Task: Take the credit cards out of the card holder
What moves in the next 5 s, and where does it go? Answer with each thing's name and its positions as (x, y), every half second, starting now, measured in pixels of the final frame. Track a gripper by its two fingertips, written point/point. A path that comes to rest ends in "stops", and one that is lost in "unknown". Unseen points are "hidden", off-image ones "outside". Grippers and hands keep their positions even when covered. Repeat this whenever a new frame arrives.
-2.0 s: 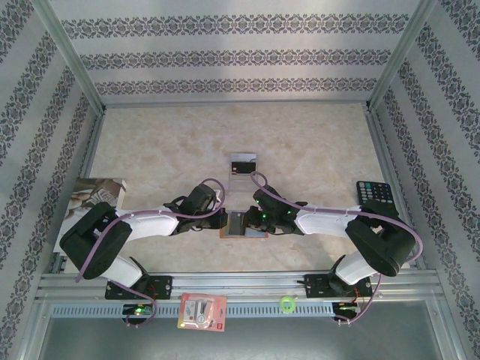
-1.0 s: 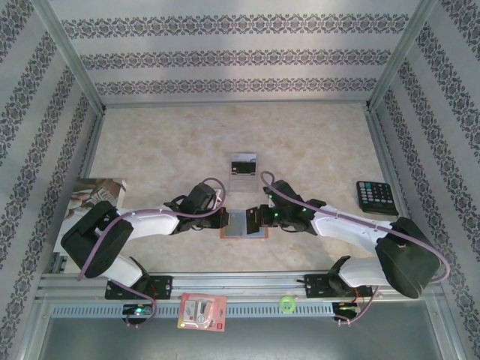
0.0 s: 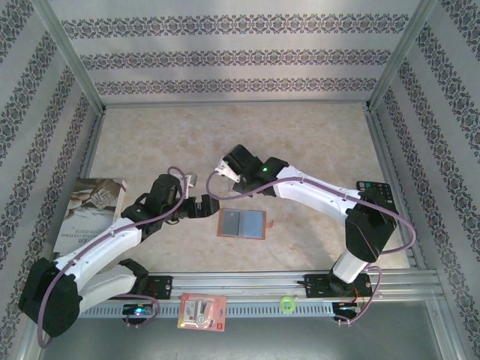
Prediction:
robot's left gripper: (195, 197)/(216, 194) (183, 201)/(205, 195) (181, 201)/(202, 194) (180, 202)/(201, 194) (181, 203)/(202, 196) (179, 203)/(199, 195) (173, 208)/(194, 199) (174, 208)/(193, 199) (202, 215)/(209, 213) (220, 215)/(220, 215) (221, 217)/(222, 217)
robot's right gripper: (242, 174)/(242, 174) (241, 165)/(241, 165) (240, 166)/(240, 166) (238, 167)/(238, 166) (236, 149)/(239, 143) (228, 190)/(235, 183) (222, 231)/(229, 224) (223, 228)/(224, 228) (225, 225)/(225, 225) (223, 225)/(223, 225) (228, 224)/(228, 224)

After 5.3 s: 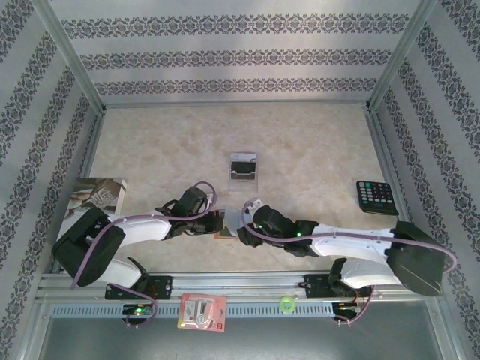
robot's left gripper: (222, 218)/(223, 218) (237, 216)/(239, 216) (252, 228)/(256, 228) (229, 205)/(233, 205) (223, 214)/(225, 214) (223, 215)/(224, 215) (219, 208)/(225, 207) (217, 213)/(222, 213) (218, 214)/(221, 214) (218, 214)/(220, 215) (217, 209)/(220, 209)
robot's right gripper: (237, 230)/(246, 225) (257, 225)/(257, 225) (262, 217)/(263, 217) (237, 214)/(237, 214) (243, 229)/(243, 229) (248, 234)/(248, 234) (230, 220)/(232, 219) (234, 221)/(237, 221) (234, 219)/(238, 220) stops

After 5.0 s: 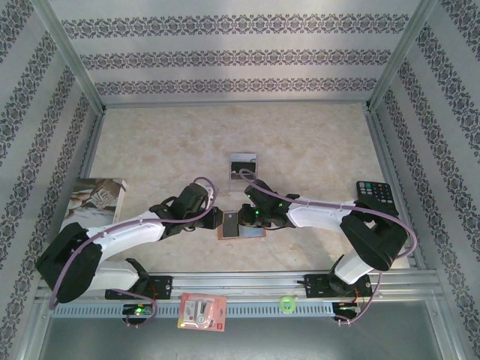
black credit card: (230, 224) (233, 223) (233, 224) (233, 224) (234, 223) (236, 223) (241, 222) (245, 220) (251, 213) (259, 195) hidden
robot's left gripper: (217, 209)/(220, 209) (223, 214)/(223, 214) (223, 214)/(223, 214) (223, 214)/(223, 214) (222, 214)/(223, 214) (223, 214)/(223, 214) (222, 214)/(223, 214) (223, 213)/(223, 213) (223, 213)/(223, 213) (214, 207)/(224, 207) (197, 198)/(219, 197)
robot's right gripper: (238, 219)/(241, 219) (238, 219)/(241, 220) (235, 218)/(238, 219) (236, 220)/(239, 221) (238, 221)/(242, 221) (239, 221)/(239, 221) (252, 218)/(252, 218) (244, 217)/(245, 217) (246, 217)/(246, 217) (253, 185)/(253, 185) (240, 164)/(240, 164)

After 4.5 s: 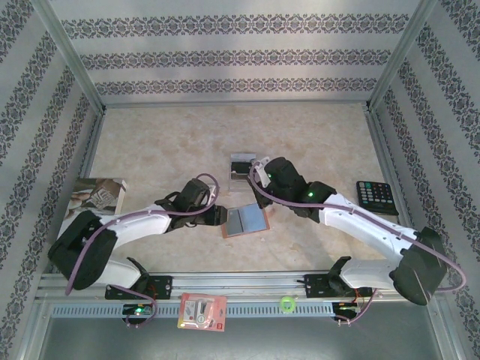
brown card holder with clear sleeves: (245, 220) (244, 220) (244, 220) (244, 220) (244, 220) (244, 220) (243, 220) (242, 220) (240, 220) (238, 220) (234, 220)
black credit card: (259, 195) hidden hidden (243, 167) stops
robot's left gripper: (215, 208)/(224, 208) (198, 198)/(219, 197) (185, 204)/(207, 200) (183, 208)/(205, 202) (184, 205)/(206, 199) (183, 205)/(206, 198) (181, 203)/(202, 196) (179, 211)/(199, 203) (179, 212)/(199, 204) (189, 209)/(200, 205) (209, 215)/(209, 215)
robot's right gripper: (253, 185)/(253, 185) (240, 164)/(241, 164) (242, 158)/(242, 158) (246, 164)/(246, 164) (244, 164)/(244, 164) (240, 159)/(242, 153) (227, 177)/(234, 170) (226, 231)/(232, 224) (224, 232)/(229, 227) (222, 226)/(222, 226) (221, 221)/(221, 221)

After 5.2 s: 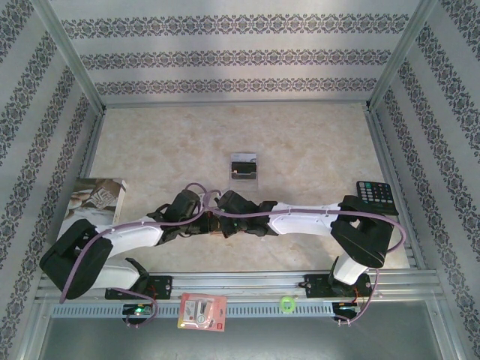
robot's left gripper: (216, 216)/(216, 215) (217, 215)/(218, 215) (218, 215)/(218, 215) (219, 215)/(219, 215) (219, 215)/(220, 215) (221, 215)/(222, 215) (246, 223)/(247, 223) (231, 204)/(237, 204) (215, 211)/(220, 211) stops
robot's right gripper: (220, 221)/(220, 221) (222, 222)/(223, 222) (226, 222)/(226, 222) (238, 220)/(238, 220) (253, 215)/(261, 215) (253, 214)/(257, 214) (264, 208)/(269, 208) (249, 213)/(253, 212) (247, 220)/(248, 220) (233, 212)/(237, 211) (230, 220)/(233, 220)

